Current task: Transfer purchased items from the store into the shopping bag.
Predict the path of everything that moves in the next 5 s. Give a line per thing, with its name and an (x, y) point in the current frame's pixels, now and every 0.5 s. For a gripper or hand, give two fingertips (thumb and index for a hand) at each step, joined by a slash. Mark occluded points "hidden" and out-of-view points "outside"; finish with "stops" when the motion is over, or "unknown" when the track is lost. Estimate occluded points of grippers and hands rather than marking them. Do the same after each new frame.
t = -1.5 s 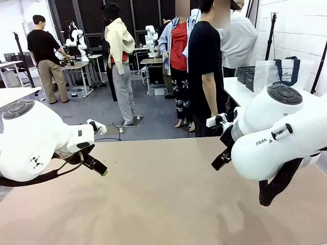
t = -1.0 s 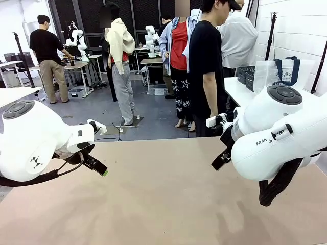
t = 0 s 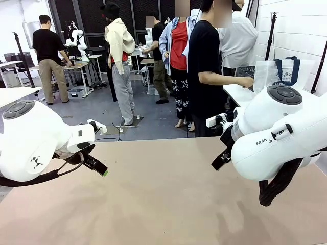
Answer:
translucent shopping bag with blue handles: (283, 79) (281, 78) (279, 77) (268, 74) (243, 74) (211, 94) (195, 116) (179, 139) (169, 153) stops
hand on the left: (252, 80)/(255, 83) (252, 76)/(253, 80) (251, 73)/(252, 76) (238, 70)/(239, 73) (214, 71)/(216, 75) (194, 81)/(196, 86) (179, 98)/(180, 105) (164, 115)/(163, 124) (154, 127)/(152, 137) (150, 132)/(148, 140) (150, 133)/(147, 140)
hand on the right: outside outside (240, 85)/(238, 89) (242, 87)/(245, 93) outside outside outside outside (193, 146)/(197, 157) (206, 135)/(210, 143) (212, 124)/(216, 131)

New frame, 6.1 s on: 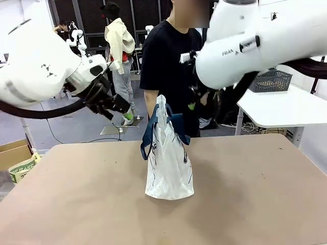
dark gray plastic basket: (268, 81) (268, 81) (268, 81) (268, 81) (268, 81) (267, 78) (265, 74) (264, 74) (261, 78) (259, 83) (250, 93)
hand on the left: (157, 125)/(154, 133) (192, 139)/(189, 145) (227, 112)/(221, 123) (238, 94)/(235, 103) (249, 77)/(248, 83) (255, 74)/(254, 81) (260, 72)/(259, 79) (259, 72)/(260, 79) (250, 74)/(253, 84) (242, 78)/(245, 89) (231, 86)/(232, 95)
hand on the right: (202, 101)/(204, 105) outside outside outside (261, 81)/(270, 84) outside outside outside outside outside outside
robot's left gripper: (130, 120)/(112, 120) (135, 117)/(117, 117) (144, 111)/(124, 116) (157, 113)/(135, 119) (158, 115)/(136, 121) (159, 118)/(137, 124) (160, 120)/(139, 127) (162, 126)/(141, 134) (163, 128)/(141, 137) (161, 131)/(145, 137) (148, 130)/(143, 133)
robot's right gripper: (210, 100)/(191, 109) (207, 94)/(187, 103) (200, 96)/(180, 102) (190, 103)/(168, 106) (189, 102)/(168, 106) (187, 105)/(165, 107) (185, 110)/(163, 112) (187, 117)/(165, 118) (187, 120)/(166, 122) (183, 122)/(168, 123) (178, 123)/(174, 123)

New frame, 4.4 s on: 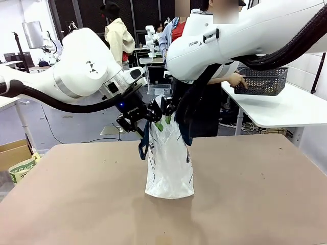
translucent shopping bag with blue handles: (169, 152) (166, 148) (162, 145) (159, 142) (158, 141) (161, 140) stops
dark gray plastic basket: (261, 81) (252, 91) (243, 101) (238, 111) (245, 121) (248, 132) (253, 144) (261, 157) stops
brown spiral notebook: hidden hidden hidden (230, 105) (237, 115) (240, 124) (246, 135) (253, 148) (254, 150) (254, 150) (252, 139)
yellow tape measure: hidden hidden hidden (226, 124) (232, 135) (233, 147) (237, 161) (244, 177) stops
hand on the left: (244, 77)/(247, 88) (233, 84)/(234, 94) (222, 91)/(221, 101) (214, 98)/(212, 107) (216, 104)/(214, 114) (217, 113)/(215, 123) (221, 121)/(218, 133) (225, 130)/(222, 144) (226, 128)/(218, 141) (207, 113)/(203, 123) (205, 105)/(203, 112)
hand on the right: outside outside outside (222, 89)/(227, 91) (228, 95)/(234, 98) (232, 103)/(237, 105) (237, 112)/(242, 113) (242, 122)/(248, 123) (248, 110)/(250, 118) (248, 137)/(266, 143) (249, 135)/(269, 138)
robot's left gripper: (162, 130)/(144, 137) (152, 131)/(144, 134) (135, 132)/(135, 132) (119, 138)/(118, 138) (110, 139)/(110, 139) (114, 139)/(113, 139) (121, 135)/(121, 135) stops
robot's right gripper: (185, 121)/(167, 123) (179, 123)/(173, 124) (184, 121)/(184, 121) (196, 119)/(196, 119) (199, 123)/(199, 123) stops

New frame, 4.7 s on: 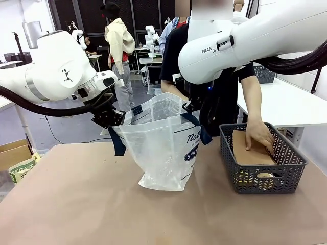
brown spiral notebook: (253, 150) (252, 133) (250, 116) (243, 105) (228, 103) (213, 102) (208, 101) (210, 101) (211, 101) (211, 101) (200, 94)
yellow tape measure: (245, 178) (245, 178) (245, 178) (245, 178) (245, 178) (245, 178) (245, 178) (245, 178) (245, 179) (246, 179) (249, 164)
hand on the left: (199, 107)/(197, 115) (210, 103)/(207, 110) (221, 99)/(216, 104) (224, 97)/(220, 102) (215, 97)/(213, 104) (206, 98)/(207, 105) (202, 98)/(204, 106) (203, 98)/(205, 106) (204, 98)/(206, 106) (204, 97)/(206, 106) (190, 87)/(193, 96)
hand on the right: (248, 149)/(272, 154) (250, 126)/(267, 128) (251, 103)/(262, 102) (250, 98)/(258, 98) (244, 122)/(253, 125) (238, 147)/(249, 152) (239, 152)/(251, 158) (241, 159)/(250, 165) (241, 167)/(248, 175) (241, 170)/(249, 179) (245, 159)/(254, 166)

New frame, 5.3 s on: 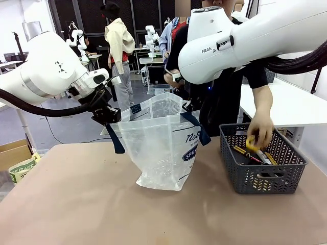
brown spiral notebook: (189, 80) (153, 68) (156, 114) (157, 138) (158, 148) (158, 155) stops
yellow tape measure: (252, 143) hidden (175, 68) (171, 83) (164, 108) (161, 139) (165, 181) stops
yellow utility knife: (272, 160) (272, 160) (272, 160) (272, 160) (272, 160) (272, 160) (272, 160) (272, 160) (272, 160) (270, 159) (266, 157)
hand on the left: (176, 72)/(179, 82) (146, 54)/(139, 52) (151, 91)/(140, 99) (150, 95)/(141, 107) (144, 78)/(142, 91) (146, 72)/(149, 83) (161, 82)/(167, 90) (194, 90)/(195, 99) (264, 161)/(250, 168) (272, 167)/(260, 175) (272, 172)/(264, 179)
hand on the right: (249, 139)/(259, 146) outside (175, 65)/(177, 71) (172, 79)/(172, 85) (167, 103)/(162, 108) (163, 103)/(158, 110) (158, 68)/(160, 82) (238, 119)/(248, 125) (263, 156)/(274, 163) (262, 156)/(271, 161) (259, 155)/(267, 159)

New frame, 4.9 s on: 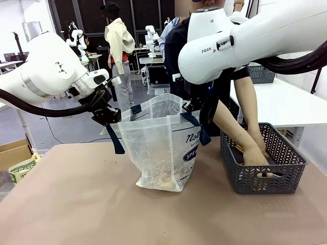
white marker: hidden hidden (258, 152) (223, 122) (188, 92) (162, 87) (160, 117) hidden hidden hidden hidden
yellow utility knife: (267, 157) (264, 156) (264, 156) (225, 129) (185, 102) (160, 100) (161, 124) (170, 166) (174, 178) stops
black stapler: hidden hidden hidden hidden hidden (147, 76) (148, 97) (154, 148) (157, 164) (158, 167) (158, 167)
red and black pen: hidden hidden hidden hidden hidden (151, 90) (153, 104) hidden hidden hidden hidden
hand on the left: (271, 171)/(264, 180) (273, 173)/(265, 178) (272, 173)/(264, 178) (227, 134)/(221, 143) (181, 95)/(177, 107) (153, 74)/(147, 92) (156, 86)/(147, 105) (154, 100)/(146, 117) (173, 88)/(170, 101) (222, 108)/(221, 121) (247, 146)/(243, 155)
hand on the right: (259, 156)/(267, 159) (258, 152)/(268, 158) (255, 151)/(267, 158) (218, 123)/(227, 133) (182, 96)/(187, 108) (159, 92)/(164, 106) (161, 108)/(168, 115) (161, 101)/(165, 116) (205, 109)/(211, 118) (237, 141)/(250, 143) (244, 153)/(255, 158)

